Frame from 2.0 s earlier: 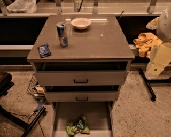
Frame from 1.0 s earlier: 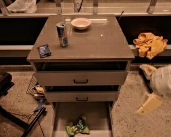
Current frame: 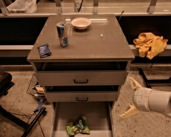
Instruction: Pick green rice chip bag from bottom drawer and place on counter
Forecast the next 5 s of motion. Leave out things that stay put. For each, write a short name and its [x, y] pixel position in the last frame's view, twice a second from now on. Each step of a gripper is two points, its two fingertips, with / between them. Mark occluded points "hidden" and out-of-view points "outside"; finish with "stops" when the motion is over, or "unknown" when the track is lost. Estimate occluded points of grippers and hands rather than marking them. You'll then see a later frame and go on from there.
robot gripper: [130, 77]/[120, 116] [128, 80]/[118, 119] [122, 91]/[110, 127] [116, 102]/[103, 136] [109, 105]/[98, 136] [103, 108]/[93, 136] [97, 108]/[88, 136] [91, 108]/[83, 136] [88, 108]/[81, 134] [86, 109]/[80, 135] [85, 111]/[79, 136]

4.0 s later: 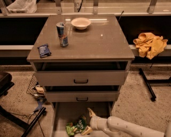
green rice chip bag: [78, 127] [78, 127] [78, 127] [78, 127] [78, 127] [76, 127] [75, 127] [75, 127] [77, 123] [82, 116] [88, 110]
robot gripper: [88, 108]/[81, 134] [86, 109]/[80, 135] [85, 111]/[79, 136] [82, 113]/[78, 136] [79, 115]/[75, 136] [76, 120]/[73, 133] [75, 122]/[73, 131] [74, 123]/[72, 130] [76, 118]/[75, 125] [83, 111]/[80, 117] [90, 104]/[87, 110]

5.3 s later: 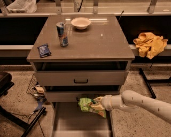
green rice chip bag: [92, 106] [96, 104] [100, 102] [105, 95] [106, 84] [105, 74] [104, 67] [106, 58] [107, 48] [107, 40] [108, 32]
robot gripper: [93, 100]/[91, 106] [98, 98]/[94, 104] [102, 95]/[98, 101] [108, 86]/[104, 93] [110, 75]/[105, 82] [109, 65]/[104, 72] [108, 58]/[103, 66] [110, 48]/[104, 57] [111, 39]/[106, 47] [111, 31]/[106, 39] [111, 24]/[106, 31]

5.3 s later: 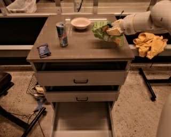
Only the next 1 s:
green rice chip bag: [108, 33] [106, 35] [105, 40]
robot gripper: [111, 24]/[106, 31] [109, 24]/[104, 32] [107, 24]/[102, 35]

